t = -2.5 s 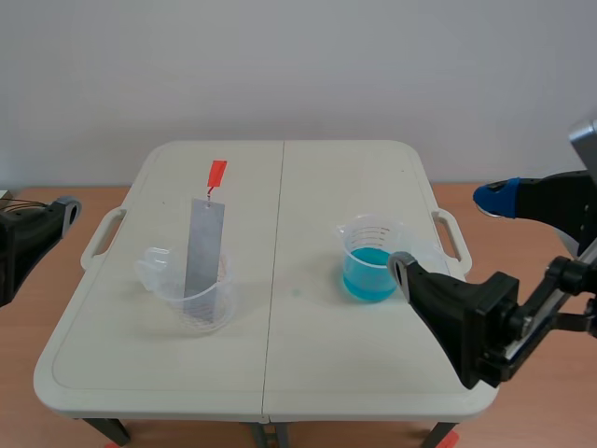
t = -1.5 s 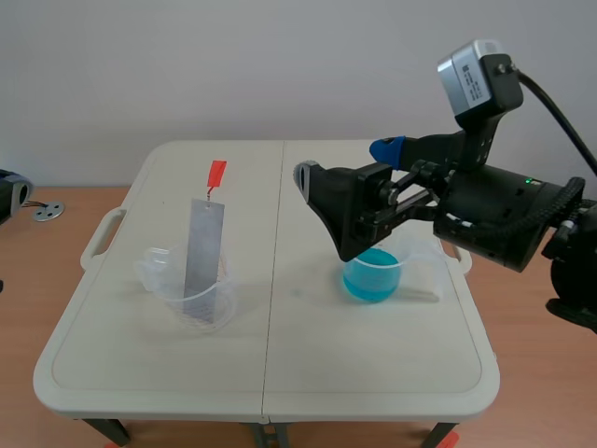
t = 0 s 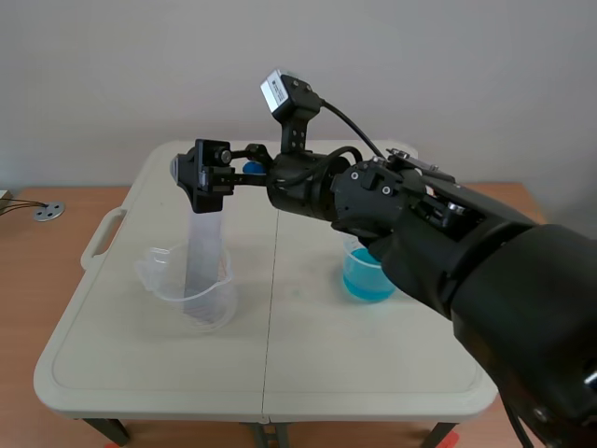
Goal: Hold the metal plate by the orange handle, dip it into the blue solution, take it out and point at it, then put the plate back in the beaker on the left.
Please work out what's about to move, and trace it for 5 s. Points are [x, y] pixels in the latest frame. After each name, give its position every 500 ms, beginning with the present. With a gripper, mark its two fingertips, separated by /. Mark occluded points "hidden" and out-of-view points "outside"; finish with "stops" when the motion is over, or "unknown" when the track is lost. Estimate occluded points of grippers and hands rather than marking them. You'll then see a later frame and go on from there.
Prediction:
metal plate with orange handle: [203, 252] [203, 252] [203, 252] [203, 252] [203, 252] [204, 252] [194, 231] [188, 240] [167, 227] [174, 193] [182, 159]
robot's right gripper: [186, 163]/[250, 169] [165, 156]/[230, 170] [164, 168]/[226, 183] [184, 178]/[225, 190] [199, 172]/[216, 177] [217, 174]/[219, 175] [185, 159]/[187, 159] [170, 171]/[172, 171] [134, 160]/[136, 159] [118, 157]/[120, 156] [120, 102]/[122, 101]

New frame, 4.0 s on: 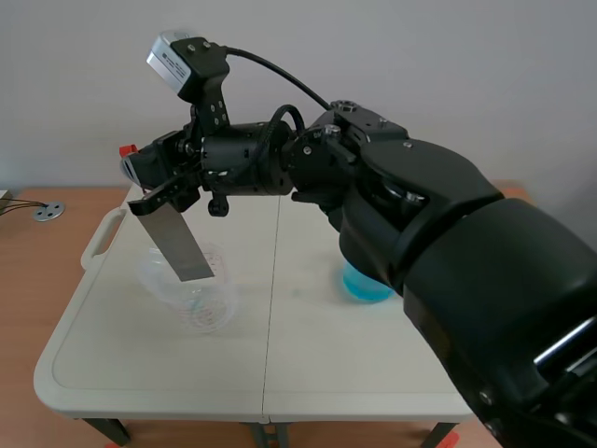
metal plate with orange handle: [167, 227] [174, 193] [182, 159] [201, 130] [266, 121] [332, 112] [383, 112] [393, 121] [400, 118] [404, 116] [405, 116]
robot's left gripper: outside outside outside outside outside outside [118, 187]/[118, 187] [222, 195]/[222, 195] [282, 195]/[282, 195] [316, 189]/[316, 189] [358, 176]/[358, 176]
robot's right gripper: [134, 160]/[136, 159] [118, 157]/[120, 156] [120, 102]/[122, 101] [169, 23]/[172, 22] [279, 11]/[281, 10] outside [392, 1]/[393, 0] [402, 23]/[403, 23] [413, 16]/[414, 16] stops

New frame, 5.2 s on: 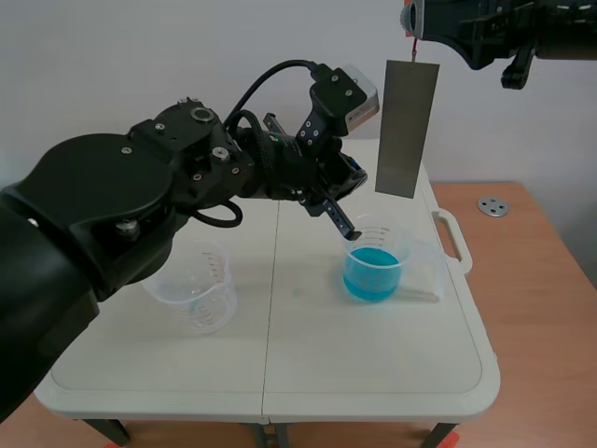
metal plate with orange handle: [405, 116] [403, 126] [401, 136] [400, 148] [403, 167] [402, 183] [391, 187] [378, 187] [364, 200] [365, 226] [369, 237]
robot's left gripper: [358, 176]/[358, 176] [352, 174]/[352, 174] [219, 204]/[219, 204] [35, 231]/[35, 231] outside outside outside outside outside stops
robot's right gripper: [413, 16]/[414, 16] [413, 16]/[414, 16] [413, 16]/[414, 16] [408, 50]/[409, 49] [419, 87]/[420, 87] [410, 102]/[411, 102] [388, 114]/[389, 114] [382, 99]/[384, 100] [366, 124]/[368, 124] [367, 160]/[368, 160] [372, 178]/[373, 178]

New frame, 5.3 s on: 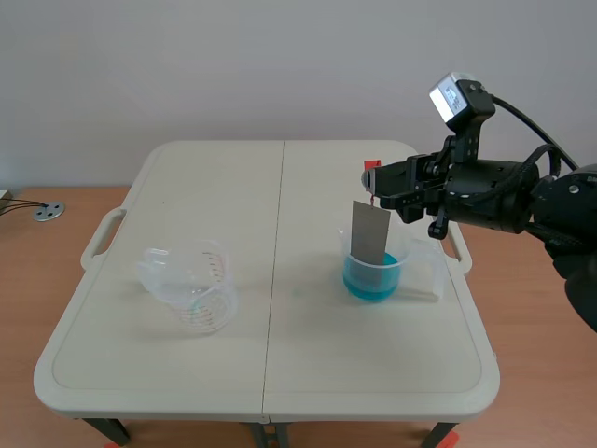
metal plate with orange handle: [369, 237] [369, 237] [369, 237] [369, 237] [371, 234] [377, 215] [387, 178] [393, 150] [395, 139] [396, 132] [396, 132]
robot's left gripper: outside outside outside outside outside outside outside outside outside [6, 202]/[6, 202] [169, 200]/[169, 200]
robot's right gripper: [372, 179]/[373, 179] [372, 179]/[373, 179] [372, 178]/[374, 178] [372, 178]/[374, 178] [373, 176]/[374, 176] [384, 146]/[385, 146] [397, 94]/[398, 94] [399, 56]/[401, 56] [413, 37]/[414, 37] stops

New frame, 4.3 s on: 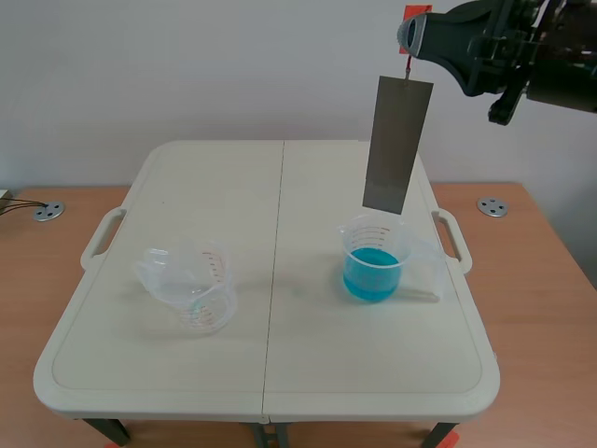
metal plate with orange handle: [396, 132] [396, 132] [396, 133] [396, 133] [396, 133] [396, 133] [397, 128] [397, 115] [394, 97] [333, 58] [240, 59]
robot's left gripper: outside [105, 197]/[105, 197] [257, 191]/[257, 191] [319, 200]/[319, 200] [316, 196]/[316, 196] [322, 204]/[322, 204] [321, 203]/[321, 203] [197, 164]/[197, 164] outside outside outside
robot's right gripper: [412, 32]/[413, 33] [411, 35]/[412, 36] [411, 35]/[412, 36] [411, 36]/[412, 36] [411, 36]/[412, 36] [411, 36]/[412, 36] [411, 36]/[412, 36] [411, 35]/[412, 36] outside outside outside

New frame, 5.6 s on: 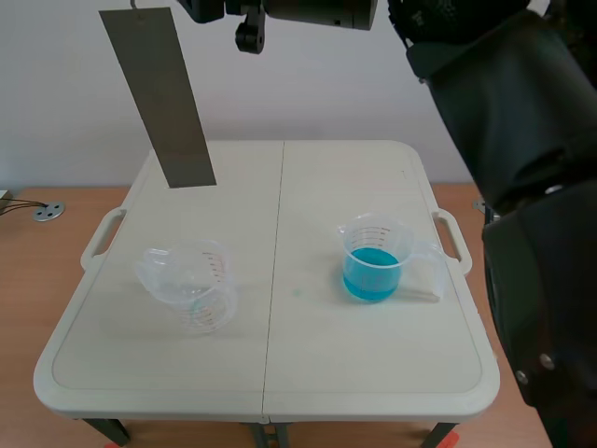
metal plate with orange handle: [160, 84] [148, 143] [152, 167] [160, 191] [172, 216] [180, 237] [187, 256] [196, 260] [198, 255] stops
robot's right gripper: outside [104, 27]/[106, 28] [114, 68]/[116, 68] [125, 95]/[127, 95] [141, 128]/[143, 128] [168, 177]/[170, 176] [172, 207]/[174, 207] [161, 181]/[192, 178] [181, 118]/[242, 126] [266, 117]/[318, 122] [357, 159]/[408, 144]

